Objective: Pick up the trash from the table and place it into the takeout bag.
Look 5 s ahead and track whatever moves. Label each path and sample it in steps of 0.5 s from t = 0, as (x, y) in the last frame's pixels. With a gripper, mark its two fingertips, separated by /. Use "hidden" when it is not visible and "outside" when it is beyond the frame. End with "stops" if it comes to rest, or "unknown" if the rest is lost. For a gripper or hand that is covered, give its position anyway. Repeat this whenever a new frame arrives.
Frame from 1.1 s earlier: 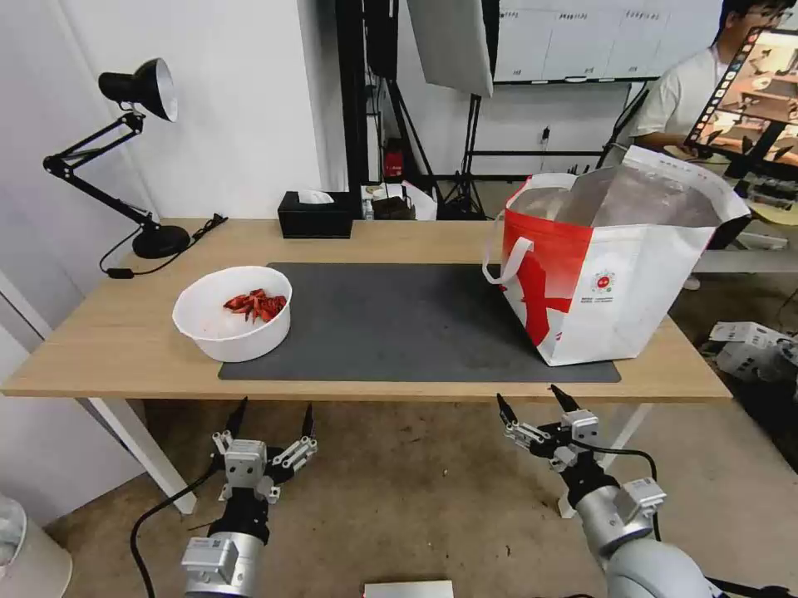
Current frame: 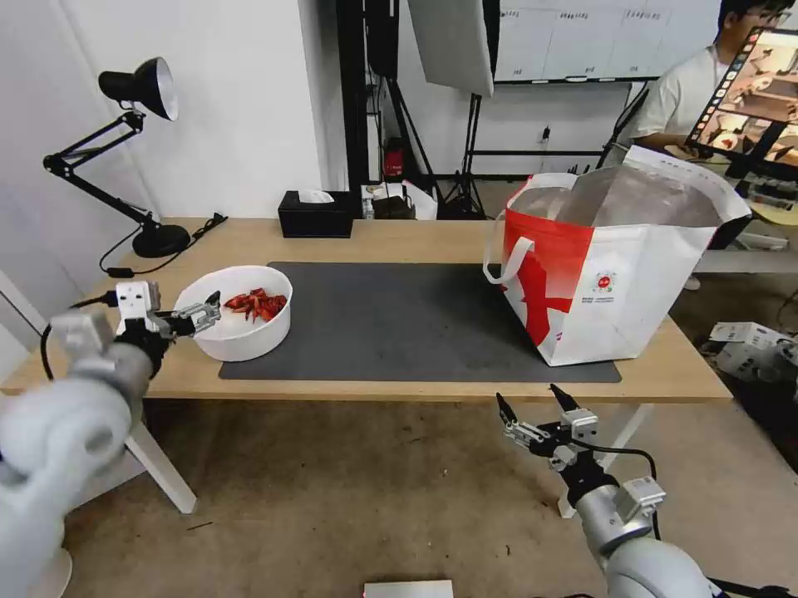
white bowl with crayfish shells: (233, 313) (233, 313) (233, 313) (233, 313) (240, 302) (286, 250) (391, 161) (519, 120) (583, 143) (618, 194) hidden
robot's left gripper: (155, 296)/(218, 291) (140, 309)/(197, 297) (158, 336)/(207, 315) (169, 330)/(194, 318) (187, 310)/(187, 310) (219, 239)/(219, 239) (323, 149)/(324, 149) (470, 83)/(470, 83) (541, 105)/(541, 105) (560, 164)/(561, 164) (545, 195)/(563, 197)

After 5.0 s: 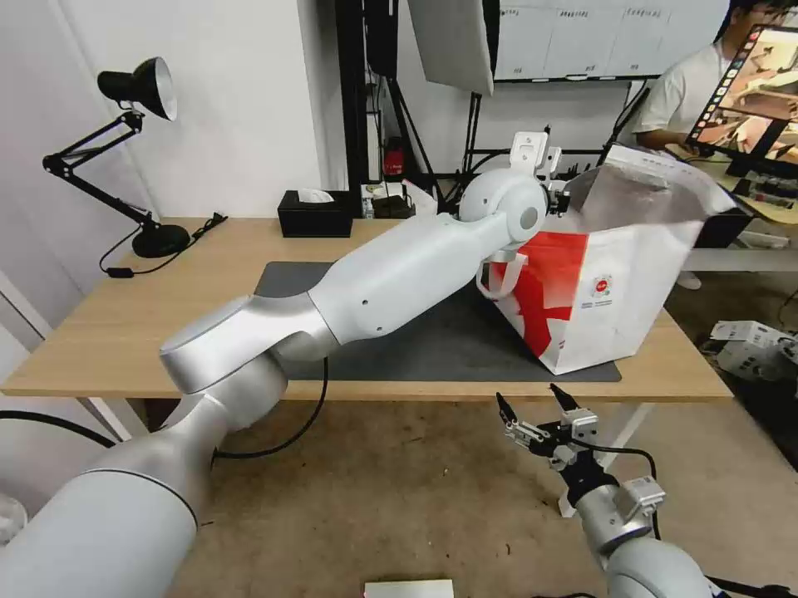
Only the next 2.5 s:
robot's left gripper: (545, 195)/(563, 197) (517, 166)/(568, 170) (411, 169)/(470, 177) (296, 233)/(353, 234) (218, 335)/(278, 331) (197, 387)/(258, 380)

